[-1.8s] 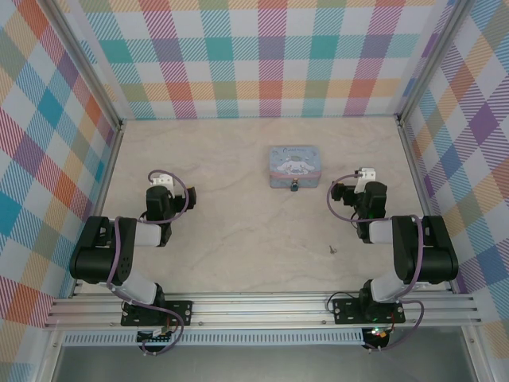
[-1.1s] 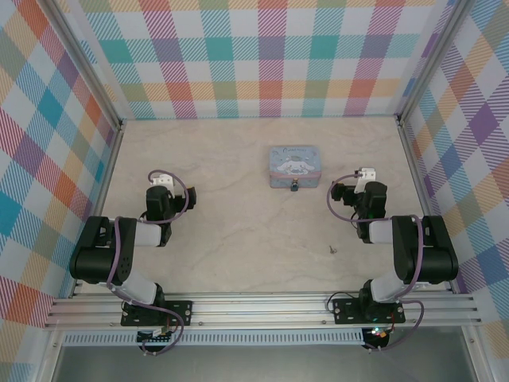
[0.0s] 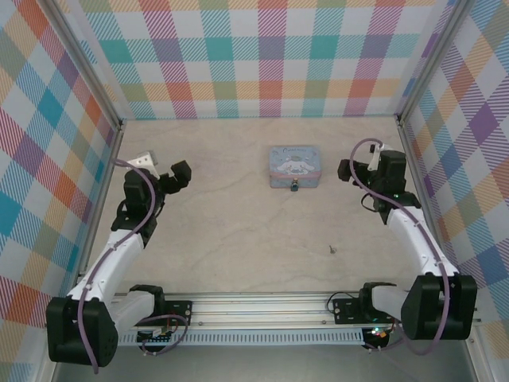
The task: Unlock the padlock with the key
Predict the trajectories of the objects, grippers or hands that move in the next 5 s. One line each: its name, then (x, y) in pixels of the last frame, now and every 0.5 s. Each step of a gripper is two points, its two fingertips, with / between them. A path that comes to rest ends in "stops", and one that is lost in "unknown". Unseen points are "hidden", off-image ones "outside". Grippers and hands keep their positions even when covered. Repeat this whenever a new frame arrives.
robot's left gripper: (158, 172)/(183, 163) (186, 192)/(207, 183) (186, 193)/(207, 184) (185, 194)/(207, 184) (185, 196)/(207, 186) (185, 197)/(207, 187) (185, 196)/(207, 187) (185, 197)/(207, 187) (184, 197)/(206, 187) (184, 197)/(206, 187) (188, 192)/(209, 183)
robot's right gripper: (344, 164)/(372, 170) (326, 218)/(347, 224) (328, 243)/(341, 248) (329, 246)/(339, 250) (332, 250)/(337, 251) (332, 250)/(337, 252) (330, 249)/(340, 252) (326, 252)/(335, 256) (329, 253)/(332, 255) (330, 252)/(330, 252) (314, 230)/(315, 230)

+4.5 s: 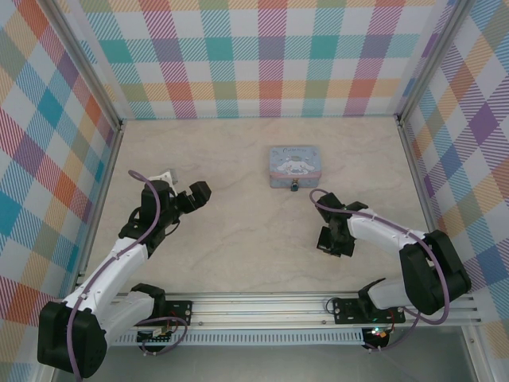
small metal key: hidden hidden (285, 201) (268, 200) (266, 199) (266, 198) (264, 198) (262, 197) stops
robot's left gripper: (184, 197)/(206, 187) (189, 191)/(209, 183) (232, 179)/(240, 182) (260, 191)/(264, 193) (265, 194)/(267, 196) (260, 189)/(265, 192) (261, 189)/(265, 192) (263, 192)/(263, 192) (260, 189)/(260, 189) stops
robot's right gripper: (330, 252)/(330, 252) (314, 229)/(314, 229) (286, 198)/(286, 198) (270, 201)/(270, 201) (268, 199)/(268, 198) (268, 198)/(268, 198) (265, 200)/(265, 200) (264, 198)/(264, 198) (269, 202)/(275, 195) (260, 202)/(262, 196) (259, 200)/(260, 197)

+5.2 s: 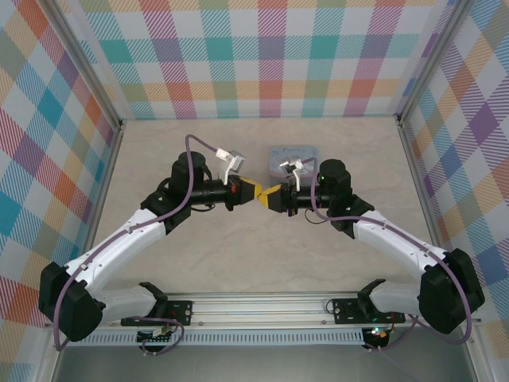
small metal key: (259, 195) (263, 195) (279, 198) (297, 205) (301, 207) (301, 207) (301, 207) (297, 209) (290, 194) (301, 186) (310, 193)
light blue cartoon tin box: (295, 166) (295, 166) (295, 166) (295, 166) (296, 166) (288, 172) (274, 182) (256, 187) (252, 188) stops
small blue padlock: hidden hidden (294, 185) (294, 185) (294, 185) (288, 191) (275, 202) (256, 207) stops
robot's left gripper: (261, 188)/(261, 188) (256, 184)/(261, 187) (243, 167)/(260, 170) (249, 167)/(271, 164) (257, 170)/(278, 167) (254, 173)/(275, 171) (237, 186)/(256, 184) (213, 193)/(233, 189) (210, 181)/(232, 177) (258, 175)/(279, 176) (264, 183)/(284, 185)
robot's right gripper: (259, 199)/(260, 197) (261, 198)/(261, 198) (280, 202)/(280, 202) (300, 209)/(300, 209) (302, 209)/(302, 209) (302, 211)/(302, 211) (303, 213)/(303, 213) (301, 215)/(301, 215) (287, 199)/(288, 199) (301, 191)/(301, 191) (313, 198)/(313, 198)

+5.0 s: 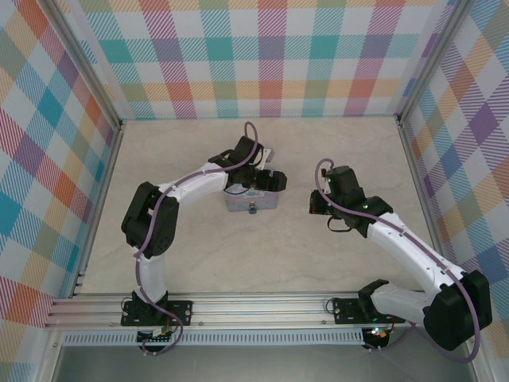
small metal key: (311, 193) (310, 193) (289, 193) (272, 191) (265, 189) (264, 190) (264, 190) (264, 190) (264, 190) (264, 190) (272, 188)
robot's left gripper: (264, 183)/(284, 186) (261, 193)/(280, 196) (231, 204)/(252, 212) (228, 220)/(246, 230) (231, 222)/(250, 230) (232, 213)/(249, 219) (239, 216)/(252, 221) (245, 214)/(257, 218) (250, 213)/(258, 215) stops
robot's right gripper: (314, 198)/(314, 198) (313, 199)/(313, 199) (291, 198)/(291, 198) (273, 197)/(273, 198) (266, 194)/(267, 194) (266, 195)/(267, 195) (266, 195)/(267, 195) (266, 195)/(267, 195) (266, 195)/(267, 195) (266, 195)/(266, 195) (271, 193)/(271, 193)

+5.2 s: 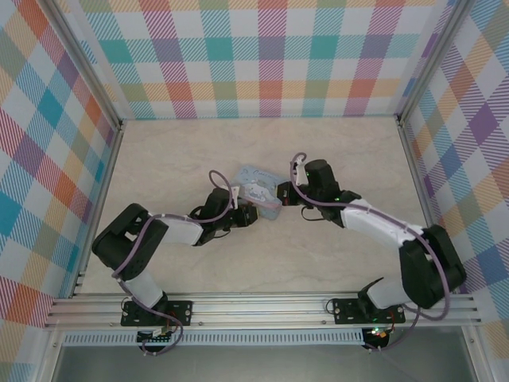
small metal key: (275, 188) (280, 222) (274, 219) (268, 215) (263, 212) (263, 211) (263, 210) stops
small blue padlock: (248, 205) (251, 198) (252, 198) (254, 197) (254, 196) (254, 196) stops
robot's left gripper: (253, 213)/(257, 212) (254, 208)/(259, 206) (255, 207)/(260, 205) (255, 208)/(260, 205) (255, 207)/(260, 205) (255, 206)/(260, 204) stops
robot's right gripper: (276, 190)/(277, 190) (282, 224)/(282, 224) (272, 225)/(272, 225) (265, 218)/(265, 218) (265, 216)/(265, 216) (265, 214)/(265, 214) (264, 213)/(264, 213) stops

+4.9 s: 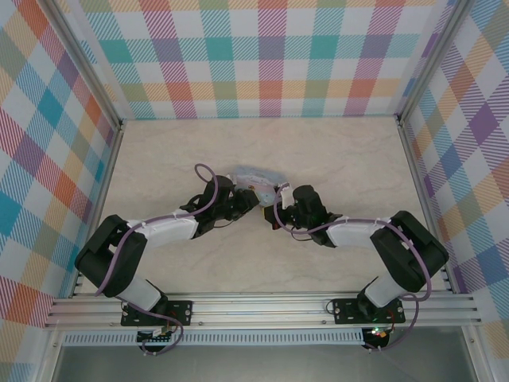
small metal key: (262, 207) (262, 205) (260, 204) (262, 206) (263, 211) (261, 217) stops
small blue padlock: (254, 192) (254, 192) (254, 191) hidden (258, 210) (256, 213) (257, 215) (258, 215) stops
robot's left gripper: (255, 203)/(258, 200) (255, 203)/(259, 200) (255, 202)/(259, 200) (258, 207)/(266, 201) (247, 206)/(258, 197) (240, 220)/(247, 212) (250, 223)/(255, 216) (254, 220)/(258, 214) (257, 218)/(260, 214) (258, 216)/(259, 214) (260, 215)/(261, 214)
robot's right gripper: (262, 210)/(263, 210) (263, 209)/(263, 208) (260, 206)/(260, 206) (265, 207)/(265, 207) (267, 213)/(267, 213) (261, 221)/(261, 221) (262, 223)/(262, 223) (262, 223)/(262, 223) (262, 223)/(262, 223) (263, 221)/(263, 221) (263, 220)/(266, 223)

